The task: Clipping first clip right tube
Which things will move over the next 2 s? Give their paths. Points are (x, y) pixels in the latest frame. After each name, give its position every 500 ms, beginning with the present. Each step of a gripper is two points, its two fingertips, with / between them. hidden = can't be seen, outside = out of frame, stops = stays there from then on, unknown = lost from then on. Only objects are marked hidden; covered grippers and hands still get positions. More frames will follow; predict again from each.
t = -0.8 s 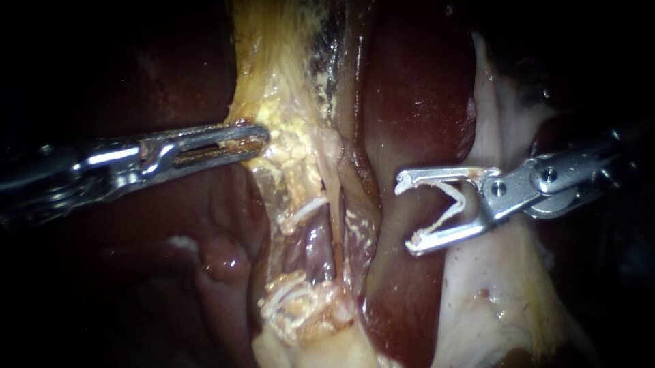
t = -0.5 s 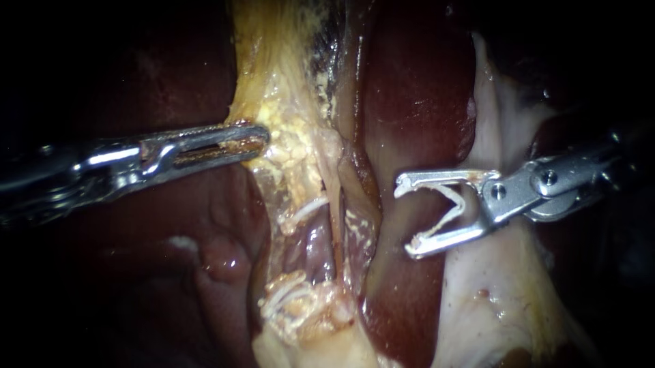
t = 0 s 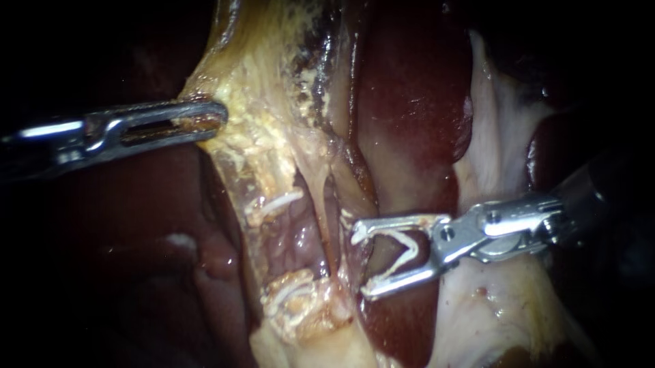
white surgical clip: (388, 257) (357, 259) (351, 264) (345, 270) (341, 275)
left gripper: (226, 109)/(220, 126) (224, 120)/(217, 137) stops
right gripper: (354, 229)/(364, 293) (329, 232)/(334, 289) (320, 247)/(326, 290) (312, 263)/(318, 291) (306, 275)/(312, 291)

